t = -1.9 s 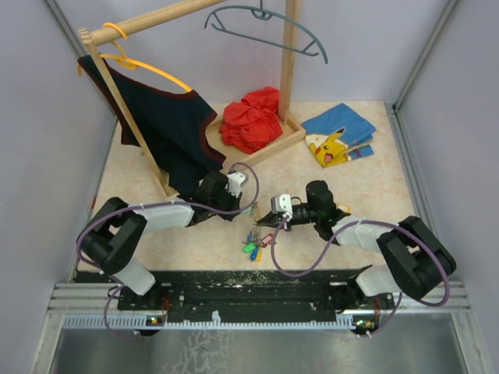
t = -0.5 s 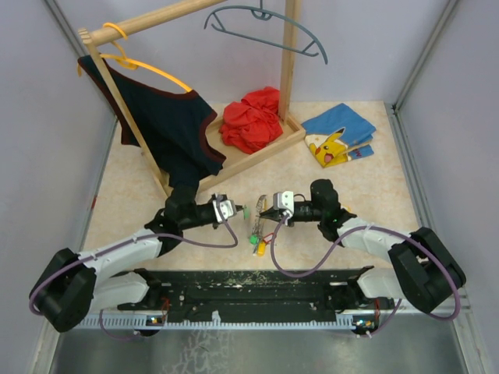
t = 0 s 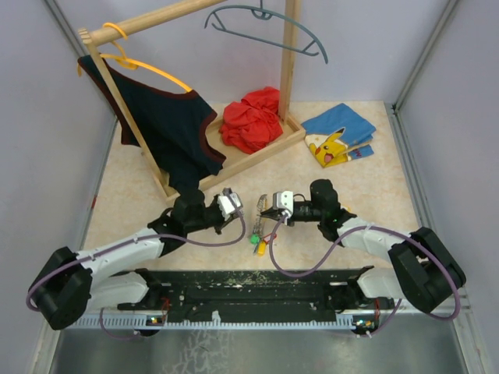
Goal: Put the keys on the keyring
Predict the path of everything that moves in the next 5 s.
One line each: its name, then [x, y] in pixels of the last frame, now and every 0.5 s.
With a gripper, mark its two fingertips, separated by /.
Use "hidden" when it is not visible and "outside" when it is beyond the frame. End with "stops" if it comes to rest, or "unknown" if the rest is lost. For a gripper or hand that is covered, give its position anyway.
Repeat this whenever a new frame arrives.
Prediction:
key with green tag: [242, 213] [234, 231] [235, 228] [236, 228] [236, 228] [236, 229] [236, 230] [236, 231] [234, 231] [238, 213] [242, 216]
robot's left gripper: [241, 214]/[241, 214] [231, 227]/[231, 227] [231, 222]/[231, 222] [231, 220]/[231, 220] [231, 217]/[235, 218] [233, 219]/[236, 221] [234, 222]/[235, 222] [235, 224]/[235, 224] [233, 225]/[233, 225] [237, 206]/[237, 206] [245, 211]/[245, 211]

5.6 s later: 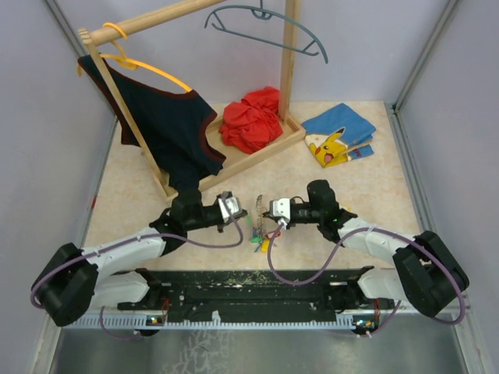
key with green tag: [248, 219] [243, 229] [239, 235] [239, 235] [239, 236] [240, 233] [243, 222] [247, 216] [254, 220] stops
robot's left gripper: [247, 213]/[247, 213] [237, 224]/[237, 224] [235, 225]/[238, 226] [234, 227]/[237, 228] [236, 228]/[238, 229] [236, 228]/[236, 228] [238, 210]/[238, 210] [247, 214]/[247, 214] [252, 217]/[252, 217] stops

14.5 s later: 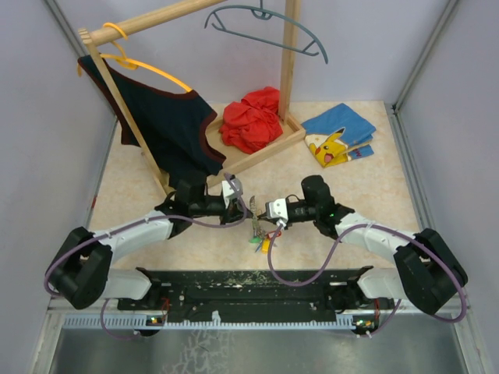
robot's left gripper: [252, 214]/[252, 214] [252, 215]/[252, 215] [251, 214]/[252, 219] [244, 213]/[247, 224] [249, 209]/[251, 216] [251, 209]/[252, 216] [253, 211]/[254, 216] [253, 215]/[253, 215] [253, 211]/[253, 211] [252, 215]/[252, 215] [251, 216]/[251, 216]
robot's right gripper: [257, 218]/[257, 218] [258, 217]/[257, 216] [255, 215]/[255, 214] [254, 211]/[254, 210] [254, 211]/[254, 210] [253, 210]/[253, 209] [253, 211]/[253, 211] [253, 212]/[253, 211] [259, 209]/[259, 202] [258, 214]/[257, 209] [257, 212]/[256, 207]

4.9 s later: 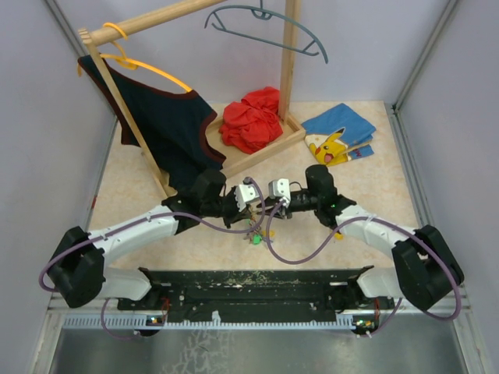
large keyring with coloured key tags: [256, 222] [257, 223] [257, 223] [257, 223] [258, 223] [257, 220] [255, 217] [254, 214] [255, 212] [257, 214] [254, 218]
robot's left gripper: [251, 216]/[251, 216] [252, 217]/[252, 217] [252, 217]/[252, 217] [254, 218]/[254, 218] [254, 217]/[254, 217] [255, 216]/[255, 219] [242, 209]/[248, 220] [246, 205]/[251, 215] [252, 212]/[252, 213] [255, 214]/[256, 215] [243, 212]/[246, 220]

